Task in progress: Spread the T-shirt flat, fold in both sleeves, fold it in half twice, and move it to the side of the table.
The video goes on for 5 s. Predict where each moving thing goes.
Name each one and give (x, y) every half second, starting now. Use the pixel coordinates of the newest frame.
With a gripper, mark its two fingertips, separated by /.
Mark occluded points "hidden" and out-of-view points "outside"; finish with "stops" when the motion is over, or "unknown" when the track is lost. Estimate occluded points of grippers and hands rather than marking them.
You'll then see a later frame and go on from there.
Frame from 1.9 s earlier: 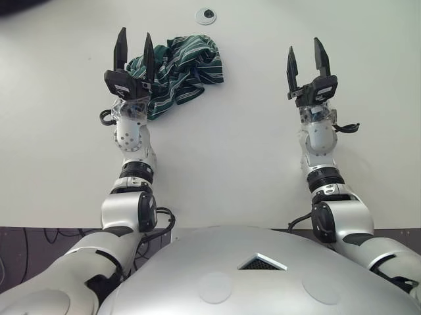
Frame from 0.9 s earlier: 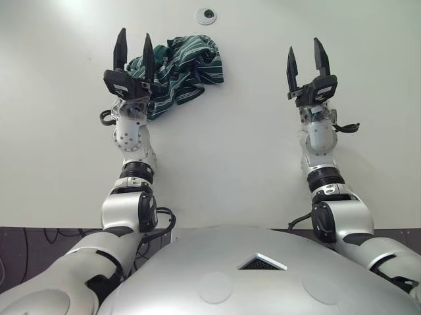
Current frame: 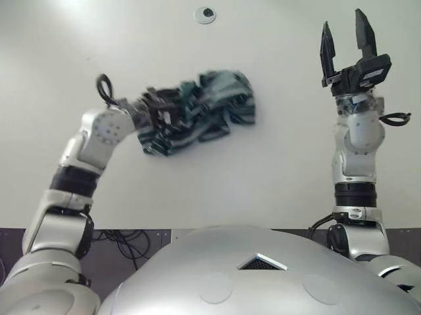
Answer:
green striped T-shirt: (199, 113) (225, 156) (226, 157) (226, 159) (227, 159) (237, 146) (244, 145) (245, 146) (244, 146) (249, 125) (236, 56)
left gripper: (186, 91)/(193, 105) (206, 127)/(213, 144) (207, 129)/(214, 146) (209, 131)/(214, 148) (209, 131)/(214, 148) (174, 82)/(188, 102) (190, 118)/(197, 139) (201, 126)/(205, 146) (206, 127)/(209, 140) (199, 92)/(200, 97) outside
right gripper: (358, 9)/(326, 21) (272, 103)/(262, 121) (271, 109)/(262, 124) (270, 116)/(262, 126) (268, 125)/(266, 130) (278, 95)/(277, 100) (303, 97)/(302, 104) (307, 102)/(306, 110) (304, 104)/(304, 111) (317, 66)/(315, 73) outside

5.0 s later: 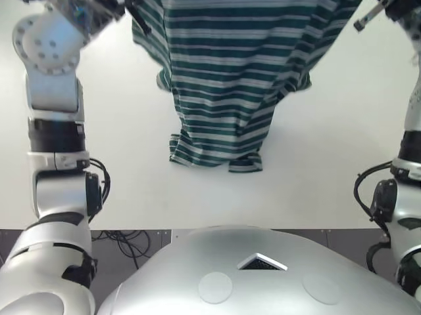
green striped T-shirt: (236, 56) (227, 10) (258, 16) (230, 122) (235, 144) (233, 102) (240, 31) (243, 15) (239, 12) (231, 13) (225, 48)
left gripper: outside outside outside (171, 176)/(171, 179) (182, 201)/(182, 205) (175, 90)/(176, 94) outside outside outside outside outside
right gripper: outside outside outside (301, 173)/(301, 177) (295, 190)/(295, 194) (297, 63)/(296, 68) outside outside outside outside outside

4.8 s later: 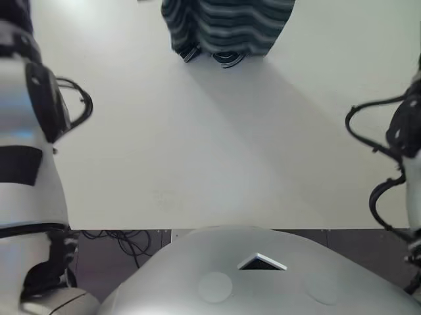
green striped T-shirt: (227, 16) (222, 95) (221, 150) (224, 163) (226, 158) (231, 143) (236, 128) (239, 125) (238, 125) (227, 120) (218, 117)
left gripper: outside outside (166, 218)/(165, 222) (168, 231)/(165, 241) (163, 202)/(162, 220) (150, 127)/(156, 145) (136, 52)/(151, 70) (147, 98)/(157, 118) (178, 161)/(180, 181) (157, 143)/(159, 161) (144, 137)/(145, 155)
right gripper: outside outside (289, 200)/(289, 205) (295, 216)/(298, 227) (299, 185)/(302, 205) (293, 120)/(289, 139) (288, 55)/(277, 73) (296, 94)/(289, 114) (302, 144)/(301, 165) (302, 146)/(301, 167) (292, 148)/(291, 169)

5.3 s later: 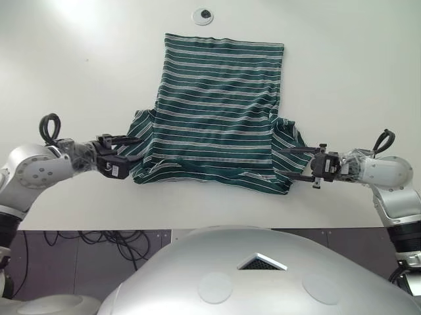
green striped T-shirt: (218, 117) (218, 117) (218, 119) (220, 130) (220, 131) (226, 133) (226, 133) (226, 133) (228, 132) (231, 131) (232, 130)
left gripper: (143, 140)/(144, 157) (157, 135)/(159, 154) (169, 154)/(166, 171) (175, 175)/(172, 193) (165, 151)/(170, 173) (126, 150)/(136, 162) (127, 150)/(134, 158) (133, 154)/(134, 157) (148, 144)/(150, 148) (183, 144)/(184, 148) (201, 148)/(202, 151)
right gripper: (278, 151)/(276, 172) (270, 154)/(267, 175) (269, 167)/(267, 189) (267, 180)/(266, 204) (280, 165)/(278, 186) (295, 156)/(291, 177) (293, 157)/(290, 179) (291, 157)/(287, 179) (291, 156)/(287, 178) (293, 152)/(287, 171) (317, 131)/(308, 146)

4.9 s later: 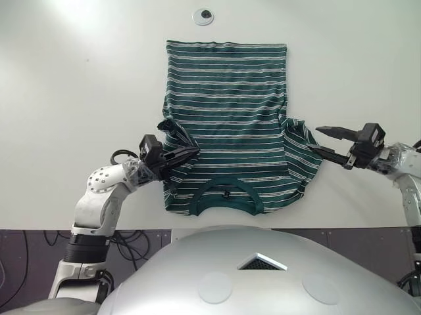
left gripper: (199, 148)/(200, 151) (208, 148)/(209, 152) (197, 134)/(207, 147) (167, 151)/(174, 167) (160, 174)/(162, 191) (173, 177)/(174, 192) (178, 185)/(179, 193) (182, 193)/(182, 198) (184, 197)/(184, 201) (184, 197)/(184, 201) (174, 175)/(174, 179)
right gripper: (315, 129)/(307, 145) (325, 139)/(316, 149) (322, 151)/(318, 158) (320, 144)/(317, 149) (303, 144)/(301, 148) (272, 148)/(270, 153) (271, 136)/(267, 147) (290, 158)/(287, 176) (295, 177)/(296, 198) (289, 185)/(291, 197) (285, 167)/(285, 172)

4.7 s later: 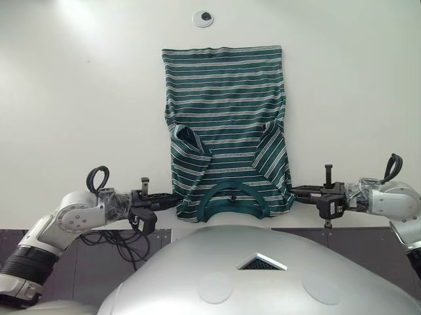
green striped T-shirt: (229, 133) (221, 129) (214, 125) (211, 119) (212, 116) (212, 116) (213, 115) (214, 110) (214, 111) stops
left gripper: (184, 197)/(184, 201) (167, 161)/(168, 165) (151, 125)/(152, 129) (145, 102)/(148, 107) (140, 84)/(147, 88) (136, 73)/(146, 79) (181, 123)/(184, 137) (181, 88)/(183, 95) (190, 105)/(191, 115) (199, 122)/(198, 135) (197, 127)/(196, 142)
right gripper: (289, 190)/(290, 195) (283, 151)/(282, 157) (276, 113)/(274, 118) (270, 81)/(267, 88) (275, 65)/(268, 72) (276, 54)/(269, 61) (252, 106)/(251, 122) (218, 139)/(218, 154) (239, 123)/(235, 138) (259, 107)/(252, 121) (267, 107)/(259, 121)

